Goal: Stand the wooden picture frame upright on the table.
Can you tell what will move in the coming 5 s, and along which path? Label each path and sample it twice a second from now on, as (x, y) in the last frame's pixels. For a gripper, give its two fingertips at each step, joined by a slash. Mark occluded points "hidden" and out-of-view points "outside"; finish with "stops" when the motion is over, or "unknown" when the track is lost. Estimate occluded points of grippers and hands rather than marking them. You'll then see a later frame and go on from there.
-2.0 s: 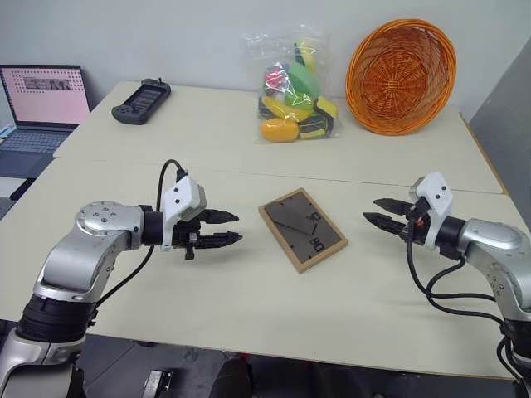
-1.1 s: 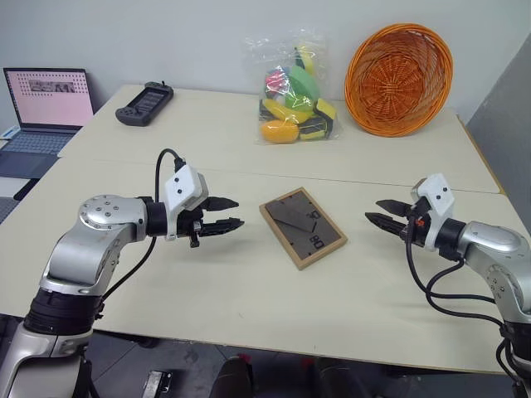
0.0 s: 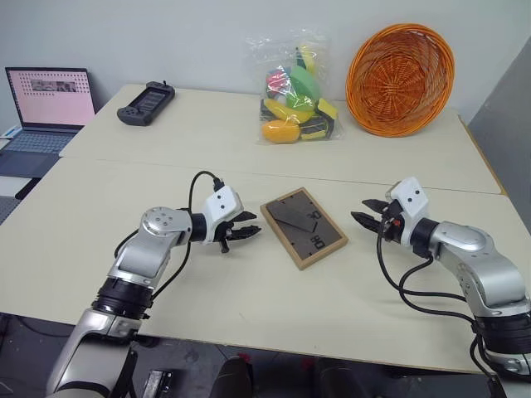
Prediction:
left gripper: (256, 216)/(261, 229) (255, 220)/(255, 223) (259, 228)/(259, 231) (274, 223)/(274, 226) (277, 220)/(277, 222) (279, 217)/(279, 220) (278, 207)/(278, 210) (261, 207)/(261, 210) (267, 213)/(270, 212) (268, 216)/(272, 213) (263, 225)/(278, 217)
right gripper: (362, 201)/(350, 213) (370, 202)/(363, 209) (352, 212)/(350, 214) (336, 216)/(335, 218) (345, 219)/(343, 221) (345, 231)/(344, 232) (331, 230)/(330, 232) (338, 227)/(336, 229) (343, 227)/(342, 229) (353, 226)/(352, 227) (348, 217)/(347, 219)

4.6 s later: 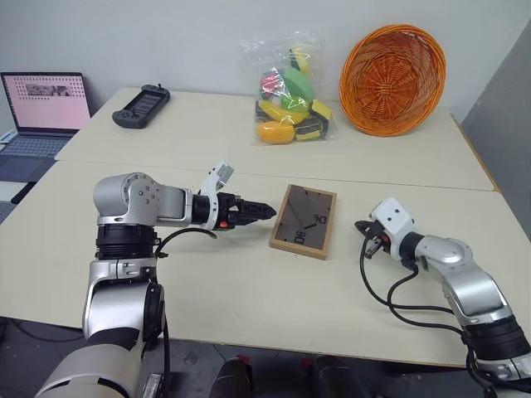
wooden picture frame: (304, 221) (304, 221) (304, 221) (297, 222) (285, 222) (277, 220) (280, 218) (284, 212) (281, 204) (279, 197) (277, 192)
left gripper: (264, 218)/(276, 212) (263, 227)/(279, 219) (262, 237)/(281, 226) (263, 238)/(282, 227) (265, 238)/(283, 226) (267, 236)/(282, 227) (273, 230)/(279, 228) (271, 223)/(278, 221) (266, 217)/(272, 217) (260, 211)/(266, 213) (257, 206)/(262, 209)
right gripper: (355, 223)/(354, 225) (345, 215)/(344, 217) (335, 207)/(335, 209) (327, 214)/(326, 216) (314, 221)/(313, 223) (306, 216)/(305, 218) (309, 215)/(308, 217) (312, 211)/(311, 213) (312, 192)/(308, 198) (313, 172)/(305, 183) (310, 165)/(299, 177)

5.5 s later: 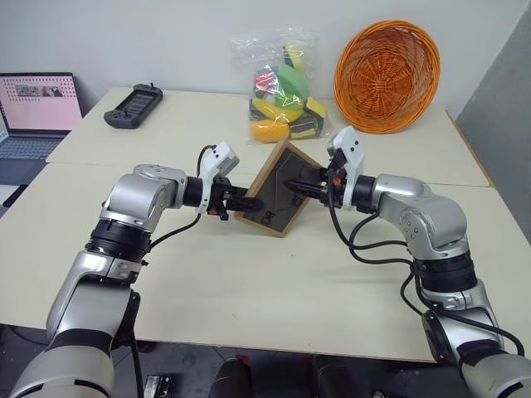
wooden picture frame: (279, 187) (282, 176) (280, 182) (279, 189) (284, 197) (291, 193) (293, 187) (292, 189) (289, 188) (289, 188) (295, 188)
left gripper: (258, 202)/(263, 205) (262, 190)/(268, 192) (263, 195)/(269, 196) (262, 202)/(268, 201) (267, 208)/(273, 207) (273, 204)/(279, 202) (275, 201)/(281, 199) stops
right gripper: (298, 171)/(284, 183) (308, 175)/(295, 188) (323, 173)/(313, 187) (343, 171)/(336, 186) (347, 169)/(343, 184) (335, 163)/(330, 178) (336, 153)/(331, 168) (338, 152)/(331, 169) (327, 151)/(322, 175) (320, 154)/(318, 180) (321, 167)/(322, 177)

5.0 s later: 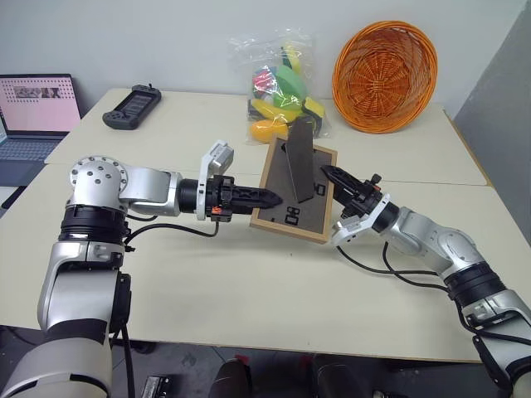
wooden picture frame: (295, 188) (292, 187) (292, 192) (298, 172) (304, 167) (289, 194) (273, 206) (274, 187) (273, 183) (273, 177) (276, 174)
left gripper: (276, 201)/(283, 200) (275, 201)/(281, 199) (259, 200)/(273, 193) (248, 195)/(264, 202) (242, 184)/(260, 205) (241, 179)/(260, 206) (244, 183)/(262, 211) (246, 183)/(264, 212) (246, 183)/(264, 211) (243, 186)/(262, 213) (238, 187)/(257, 213)
right gripper: (321, 167)/(322, 177) (319, 165)/(320, 175) (318, 170)/(319, 179) (317, 175)/(313, 182) (314, 190)/(306, 197) (301, 221)/(292, 229) (287, 231)/(280, 239) (286, 210)/(279, 218) (288, 207)/(280, 218) (292, 209)/(282, 225) (297, 209)/(286, 228)

